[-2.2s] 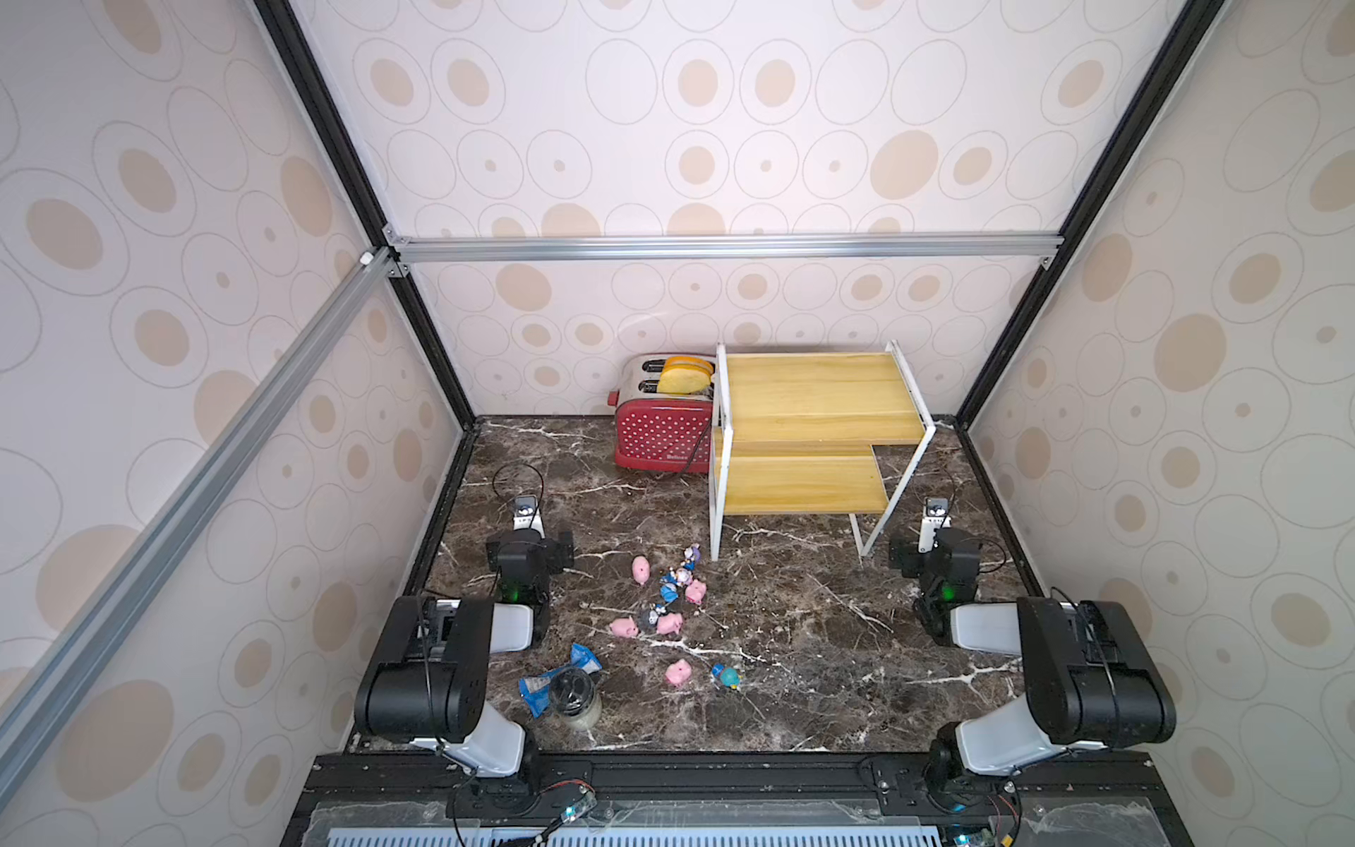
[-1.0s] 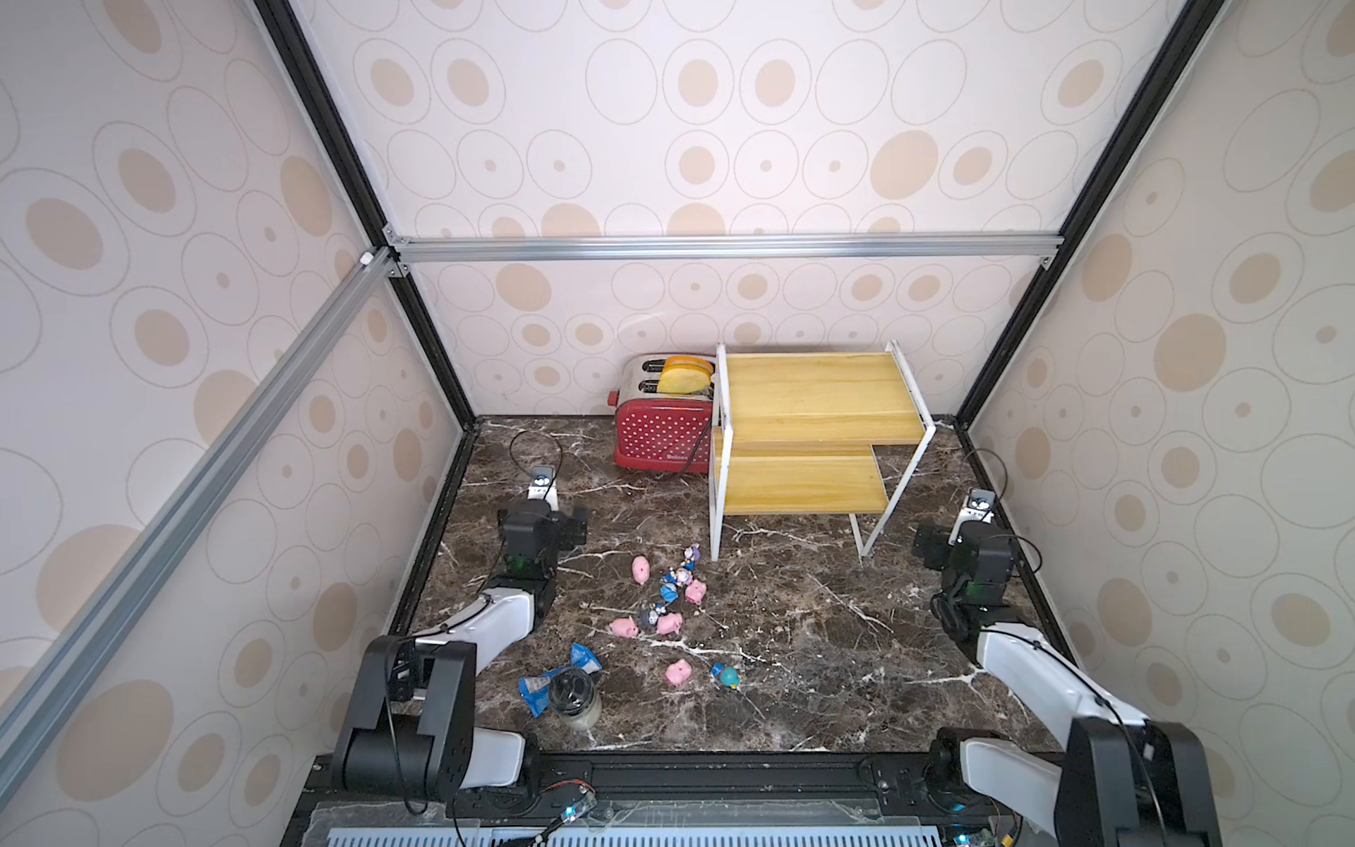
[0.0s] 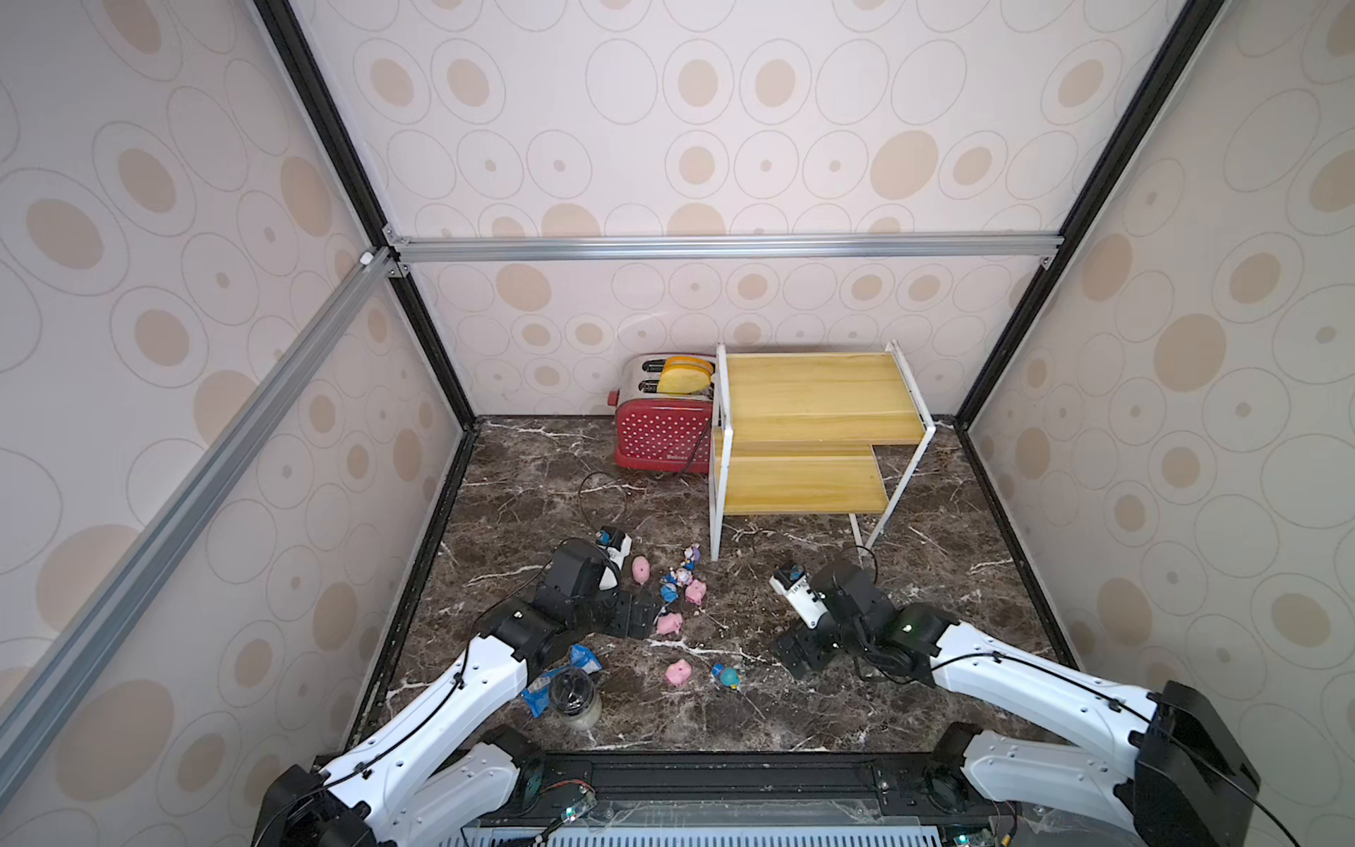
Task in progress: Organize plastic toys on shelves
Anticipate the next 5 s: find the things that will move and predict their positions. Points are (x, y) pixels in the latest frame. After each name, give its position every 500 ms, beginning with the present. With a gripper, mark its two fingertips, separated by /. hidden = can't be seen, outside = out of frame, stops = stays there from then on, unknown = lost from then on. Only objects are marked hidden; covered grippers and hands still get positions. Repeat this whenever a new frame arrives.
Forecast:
pink toy pig: (677, 671) (677, 671) (677, 671) hidden (717, 632) (738, 629) (759, 626) hidden (766, 639) (766, 637) (765, 624)
robot's left gripper: (613, 595)/(661, 603) (601, 592)/(651, 594) (557, 592)/(609, 577) (546, 591)/(599, 575) (599, 580)/(649, 577) (626, 570)/(673, 573) (630, 571)/(677, 575) (636, 573)/(682, 579) stops
robot's right gripper: (768, 644)/(807, 616) (717, 667)/(738, 632) (681, 684)/(689, 656) (676, 673)/(680, 660) (742, 631)/(745, 629) (766, 633)/(780, 631) (757, 610)/(777, 603) (742, 624)/(762, 616) (762, 660)/(784, 650) (768, 652)/(791, 634) (762, 648)/(777, 632)

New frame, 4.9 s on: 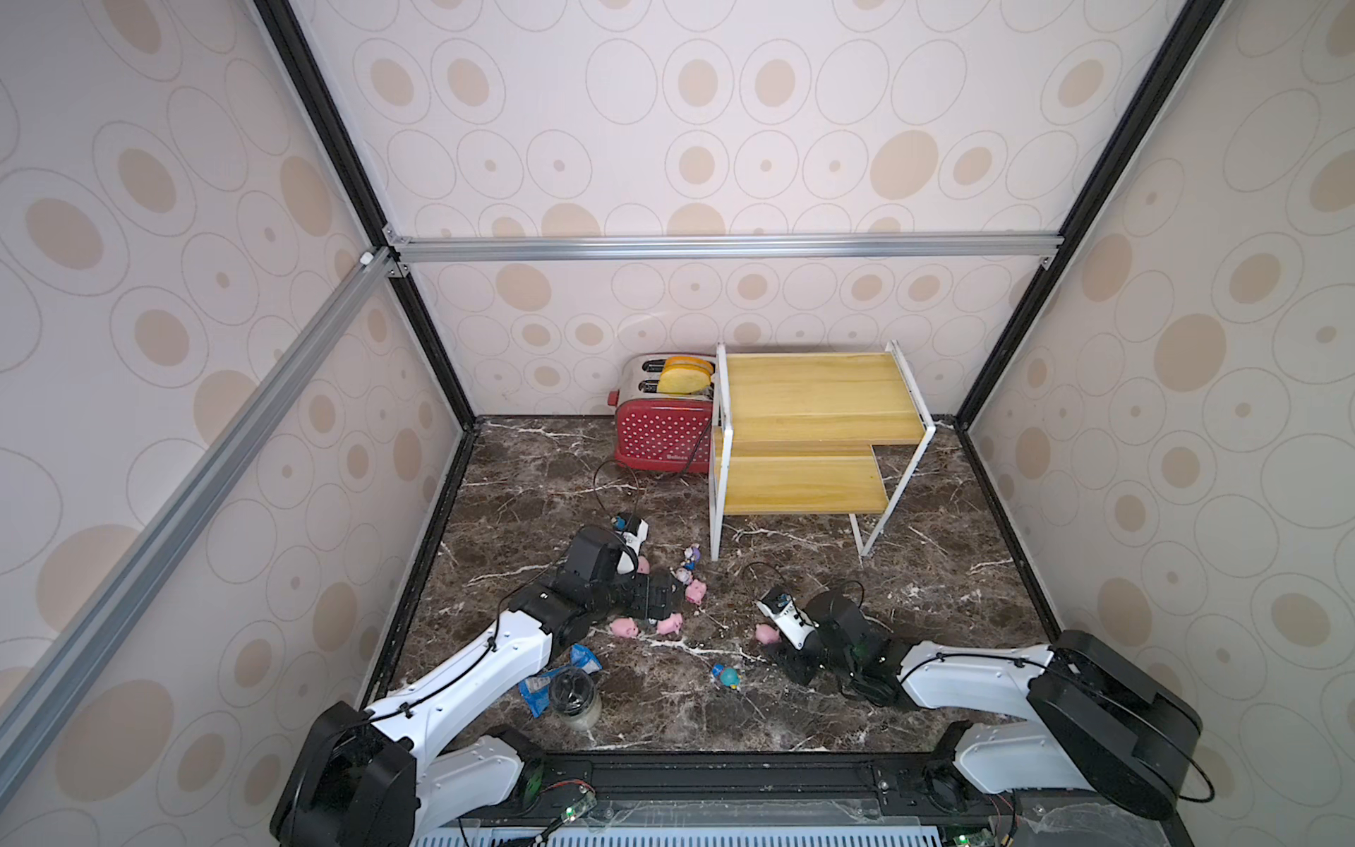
pink toy pig: (766, 633) (762, 585) (757, 537) (751, 503) (743, 489) stops
pink toy pig: (694, 591) (694, 591) (694, 591) (694, 591) (694, 591) (694, 591) (694, 591) (694, 591) hidden hidden (741, 593)
robot's left gripper: (637, 581)/(682, 587) (633, 575)/(679, 581) (630, 522)/(679, 533) (628, 523)/(677, 535) (625, 527)/(675, 540) (624, 531)/(673, 543) (618, 534)/(668, 545) (591, 578)/(643, 576) (578, 592)/(631, 587) (563, 599)/(617, 592) (567, 598)/(620, 591)
robot's right gripper: (762, 649)/(780, 631) (769, 631)/(776, 624) (755, 535)/(764, 529) (747, 506)/(758, 501) (737, 497)/(750, 492) (731, 495)/(752, 489) (746, 514)/(781, 498) (751, 617)/(775, 589) (698, 610)/(710, 586) (686, 607)/(695, 584) (712, 593)/(716, 588)

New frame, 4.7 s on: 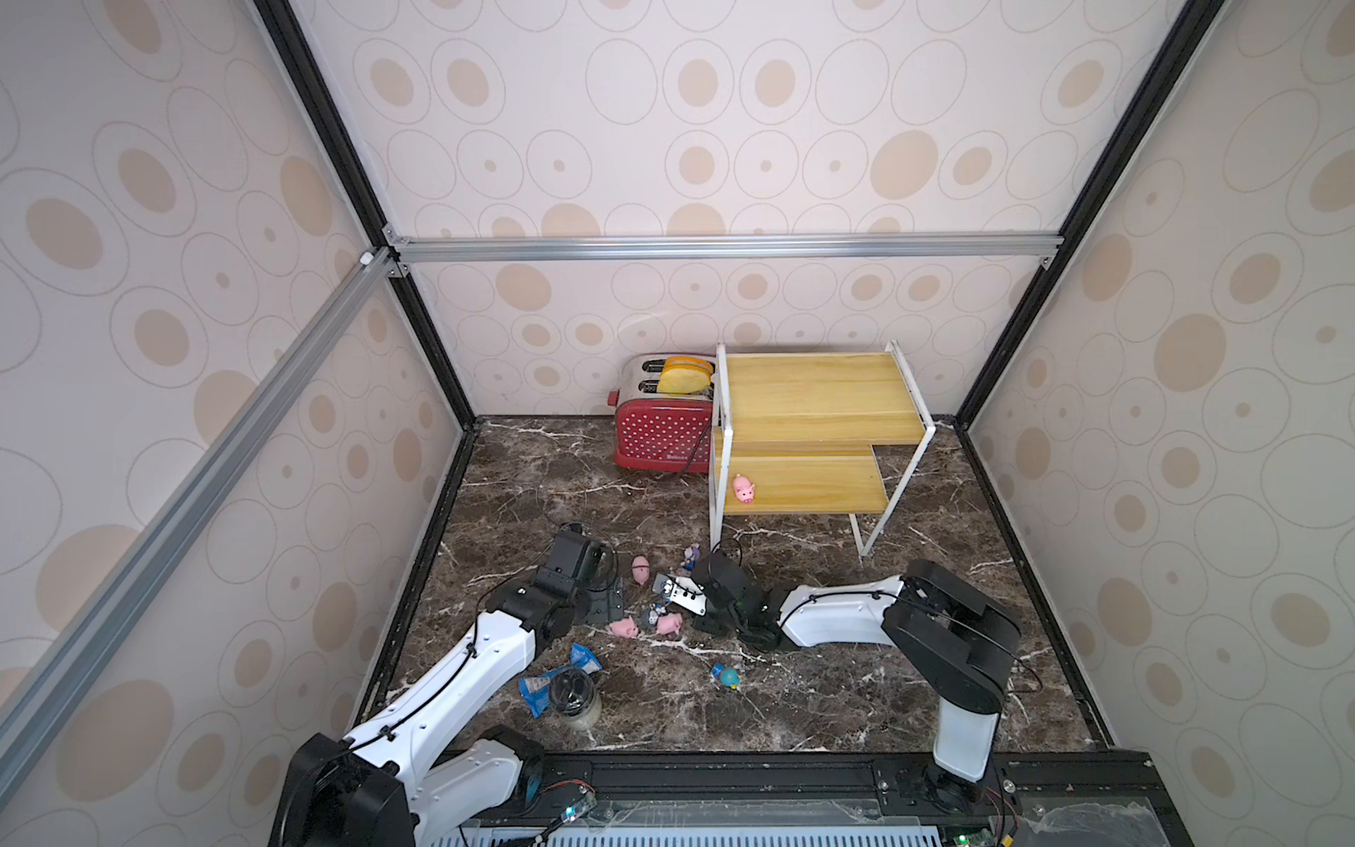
pink toy pig: hidden (741, 593) (762, 606) (772, 606) (775, 606) (775, 608) (779, 598) (783, 575) (781, 520) (772, 496) (767, 482)
robot's left gripper: (562, 600)/(616, 591) (591, 592)/(643, 588) (651, 579)/(697, 588) (668, 581)/(711, 594) (686, 581)/(725, 603) (685, 580)/(724, 603) (682, 578)/(721, 601) (654, 565)/(698, 580) (643, 538)/(690, 551) (647, 539)/(693, 554) (654, 540)/(698, 556)
robot's right gripper: (690, 600)/(695, 586) (733, 594)/(738, 591) (765, 599)/(776, 601) (776, 597)/(801, 597) (764, 611)/(785, 602) (769, 629)/(791, 615) (771, 612)/(786, 602) (780, 585)/(789, 580) (776, 515)/(787, 510) (762, 491)/(774, 487) (756, 488)/(776, 482)

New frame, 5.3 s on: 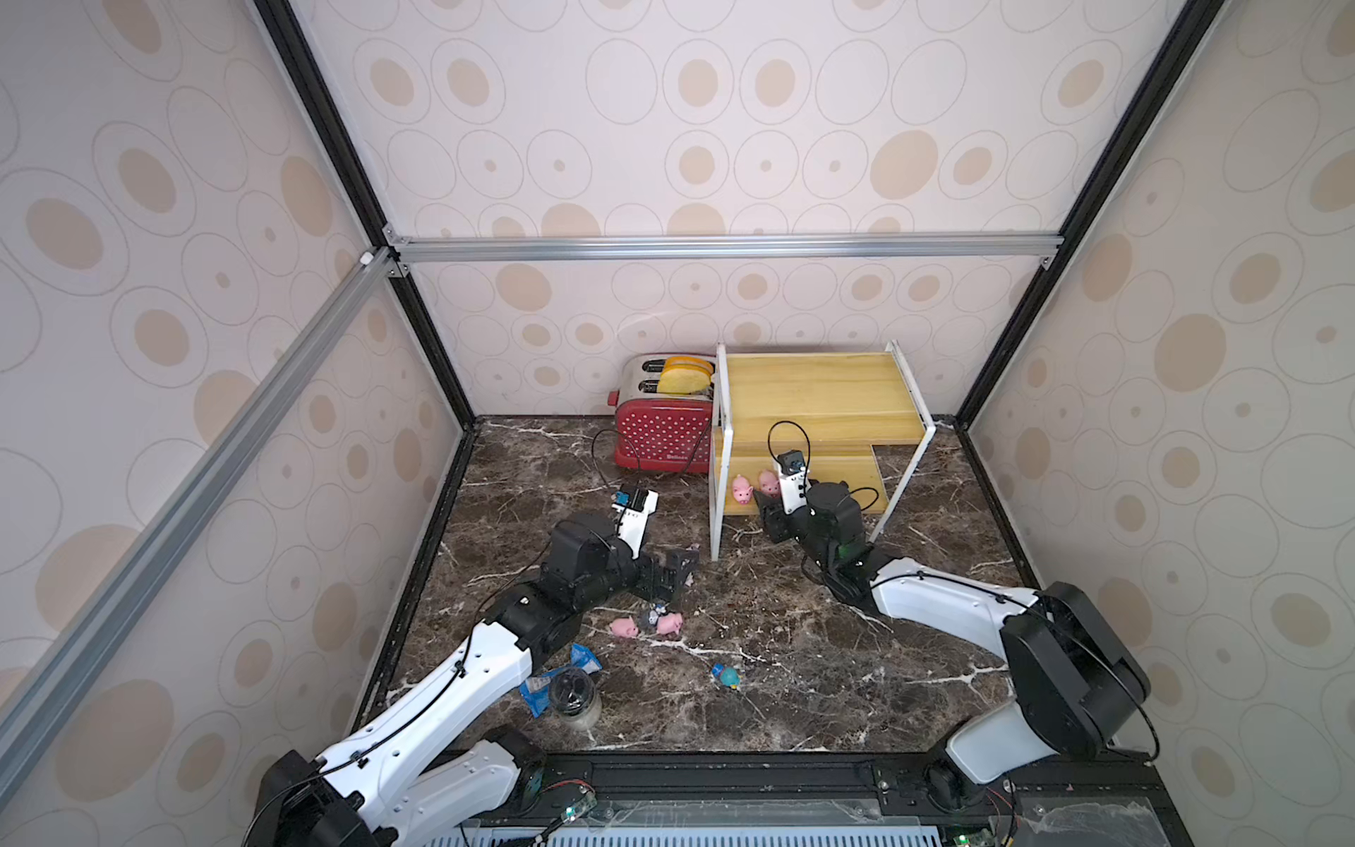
pink toy pig: (622, 627) (622, 627) hidden hidden (629, 624) (670, 580) (684, 571) (699, 562) (716, 557) (756, 540) (796, 503)
robot's left gripper: (652, 539)/(697, 556) (628, 559)/(677, 568) (616, 613)/(652, 611) (607, 624)/(625, 621) (621, 619)/(624, 618) (664, 572)/(666, 571) (694, 557)/(696, 557) (700, 551)/(701, 551) (702, 550)/(703, 549) (670, 535)/(698, 536) (660, 543)/(694, 553)
robot's right gripper: (756, 492)/(784, 484) (784, 522)/(815, 510) (743, 613)/(763, 593) (729, 624)/(747, 604) (731, 621)/(750, 601) (740, 608)/(758, 581) (719, 581)/(731, 557) (710, 573)/(720, 554) (713, 563)/(716, 557) (768, 551)/(771, 549) (803, 510)/(808, 508)

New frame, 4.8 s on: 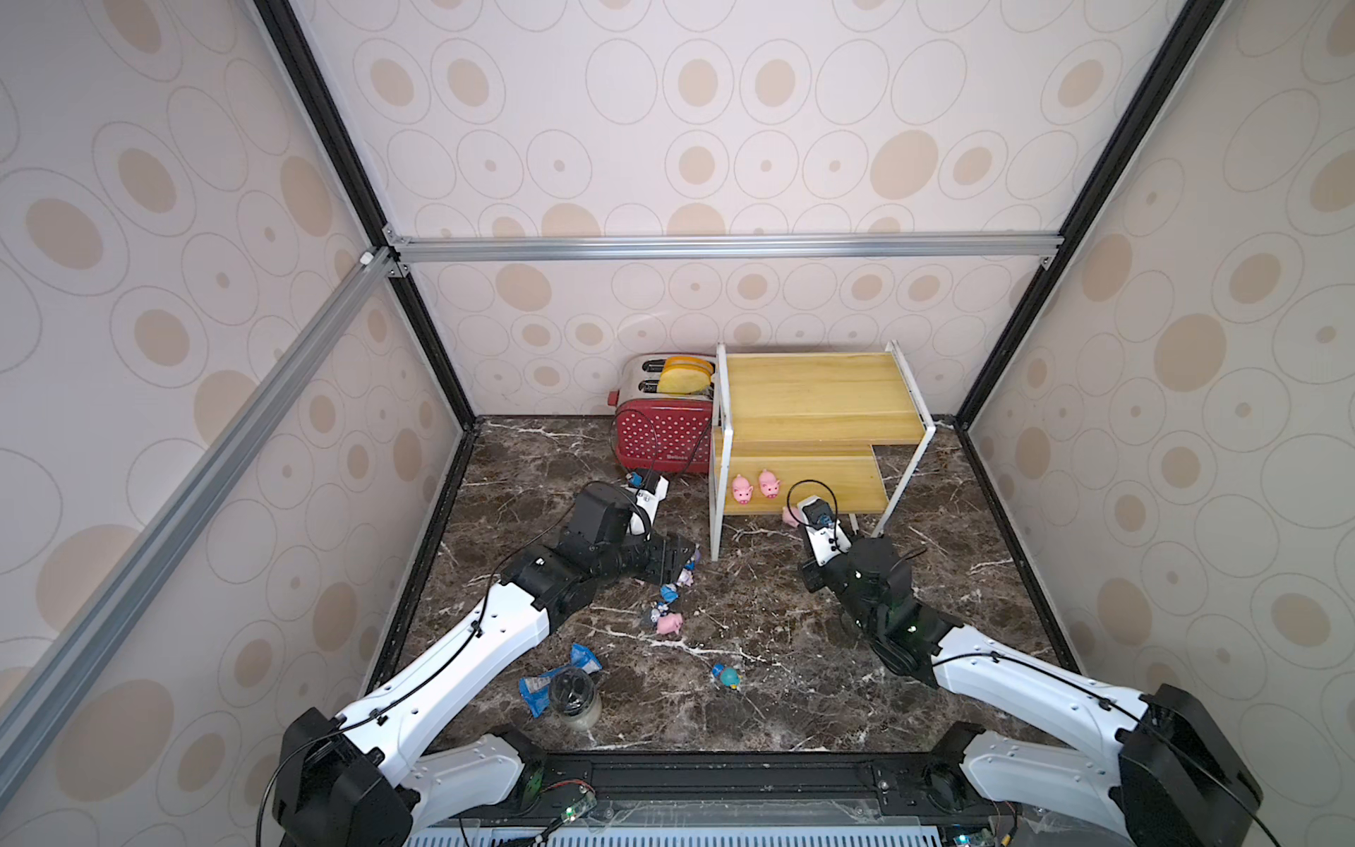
pink toy pig: (794, 515) (800, 487) stops
pink toy pig: (669, 623) (669, 623) (669, 623) (669, 623) (669, 623) (669, 623) (669, 623) hidden hidden (711, 629) (713, 628)
robot's left gripper: (664, 542)/(695, 548) (654, 541)/(691, 553) (651, 544)/(689, 556) (650, 546)/(688, 559) (650, 550)/(688, 562) (641, 597)/(670, 596) (647, 617)/(664, 616) (663, 618)/(678, 626) (669, 620)/(679, 626) (695, 626)/(695, 626) (711, 618)/(718, 624)
robot's right gripper: (799, 525)/(803, 523) (803, 493)/(808, 492) (797, 492)/(807, 491) (787, 493)/(809, 491) (798, 505)/(836, 500) (794, 575)/(830, 557) (770, 604)/(799, 584) (768, 600)/(798, 580) (771, 603)/(806, 579) (778, 599)/(813, 575) (777, 614)/(810, 589)

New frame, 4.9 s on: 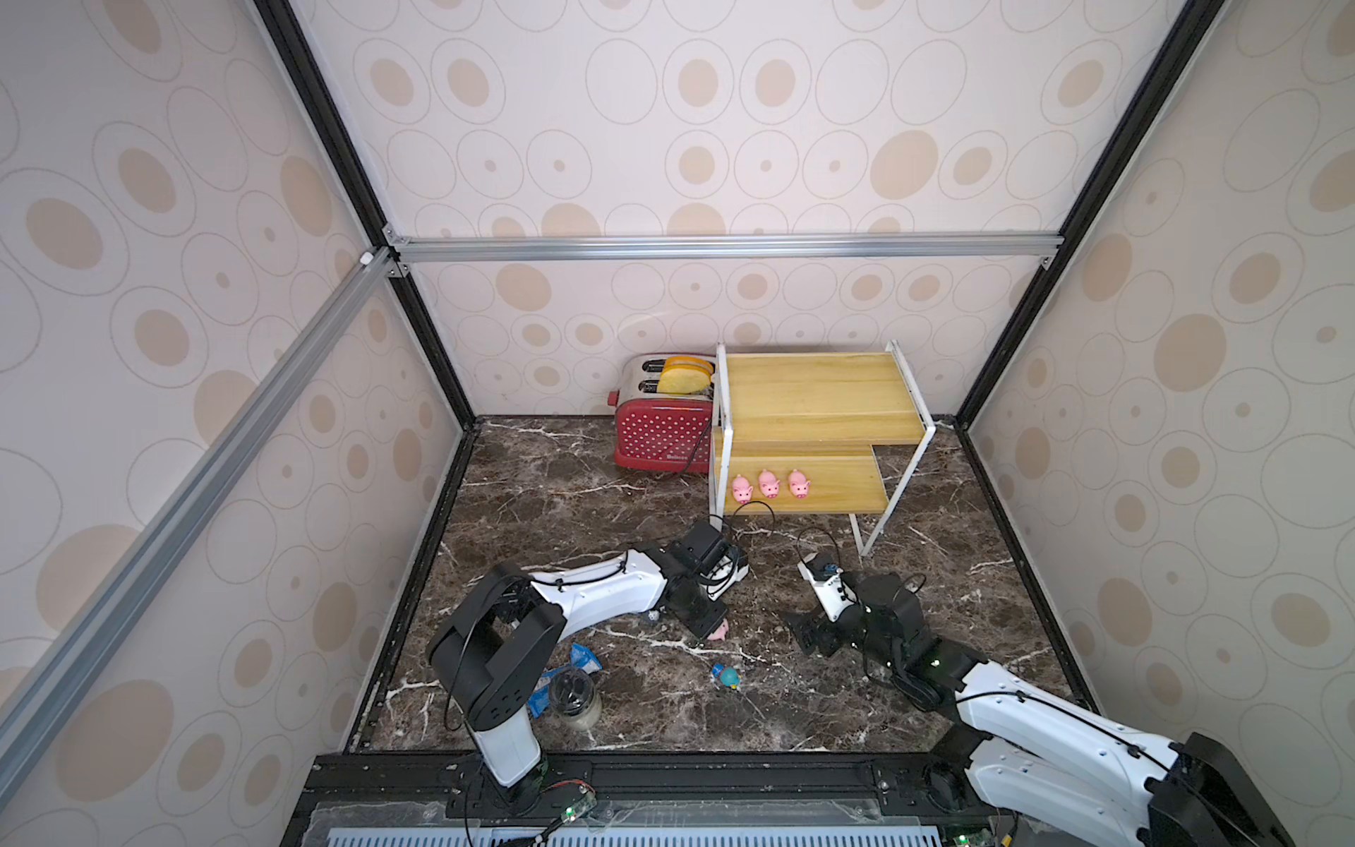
pink toy pig: (716, 629) (704, 623) (701, 621) (699, 615) (695, 607) (697, 601) (699, 596) (701, 593) (703, 593) (703, 587) (759, 567)
robot's left gripper: (714, 622)/(718, 626) (693, 592)/(709, 606) (647, 580)/(678, 592) (631, 588)/(668, 596) (645, 598)/(679, 607) (618, 586)/(662, 590) (585, 594)/(635, 587) (610, 594)/(656, 591) (627, 594)/(670, 594) (628, 595)/(670, 595) (652, 589)/(692, 598)
robot's right gripper: (779, 610)/(814, 585) (760, 633)/(786, 604) (720, 642)/(736, 605) (709, 629)/(729, 594) (705, 598)/(731, 570) (707, 610)/(734, 580) (692, 612)/(723, 583) (703, 614)/(729, 586) (695, 610)/(712, 589) (699, 599)/(706, 591) (739, 588)/(750, 578)

